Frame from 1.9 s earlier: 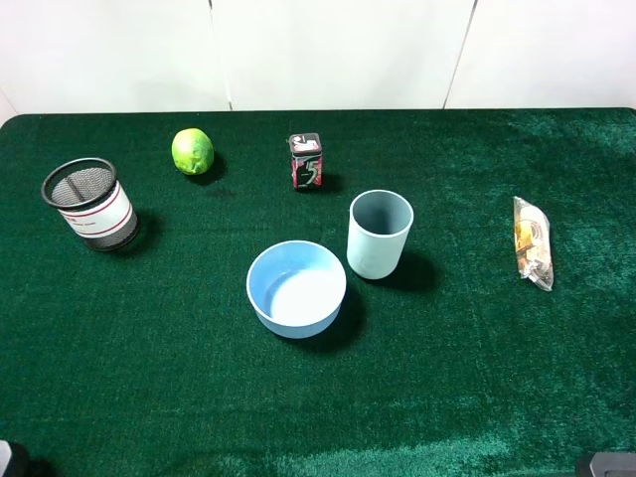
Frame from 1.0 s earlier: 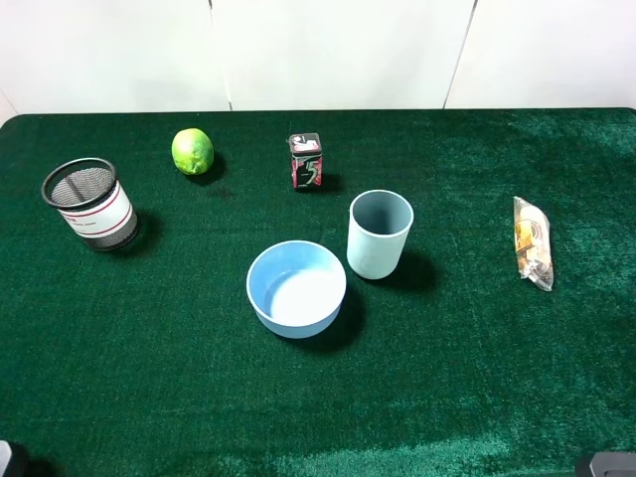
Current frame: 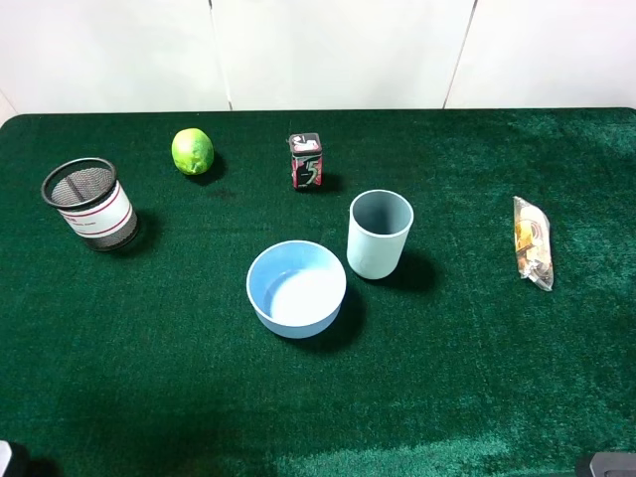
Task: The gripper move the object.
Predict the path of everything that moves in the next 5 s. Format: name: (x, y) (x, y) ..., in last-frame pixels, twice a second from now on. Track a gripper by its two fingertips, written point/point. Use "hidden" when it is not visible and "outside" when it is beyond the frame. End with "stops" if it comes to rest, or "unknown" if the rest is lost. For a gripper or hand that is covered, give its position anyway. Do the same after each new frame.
black mesh pen holder with white label: (91, 204) (91, 204) (91, 204) (91, 204) (91, 204) (91, 204) (92, 204) (95, 204) (94, 201) (84, 189) (73, 152)
black robot gripper: outside (34, 192)/(0, 164) (58, 185)/(1, 159) (102, 192)/(31, 170) (147, 212)/(81, 193) (156, 220)/(93, 201) (149, 222)/(102, 207) (135, 219)/(121, 212) (132, 216)/(120, 209) (124, 203)/(111, 196) (117, 166)/(102, 159)

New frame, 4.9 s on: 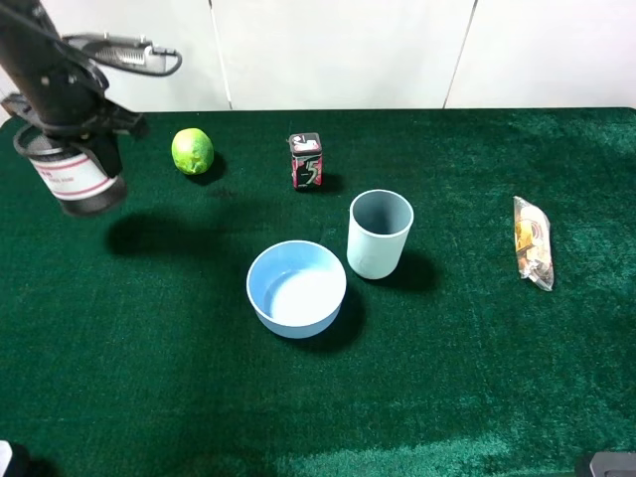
black mesh pen holder with white label: (72, 164) (79, 113) (119, 85) (183, 59) (245, 50) (291, 57) (334, 72) (360, 100) (363, 117) (366, 134) (370, 148)
black robot gripper: (114, 177)/(99, 170) (125, 130)/(109, 123) (165, 104)/(149, 97) (225, 79)/(210, 73) (284, 69)/(270, 63) (328, 74)/(315, 68) (370, 87)/(358, 81) (393, 116)/(381, 110) (395, 127)/(383, 122) (397, 139)/(386, 134) (401, 149)/(384, 142)

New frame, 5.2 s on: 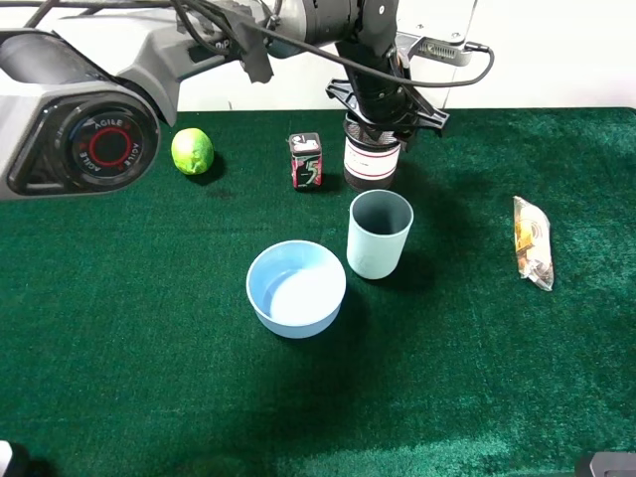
black robot gripper: (407, 152)/(377, 141) (416, 151)/(372, 136) (412, 142)/(361, 123) (399, 110)/(333, 83) (338, 101)/(253, 60) (264, 97)/(160, 40) (191, 94)/(67, 20) (75, 102)/(0, 30) outside outside outside

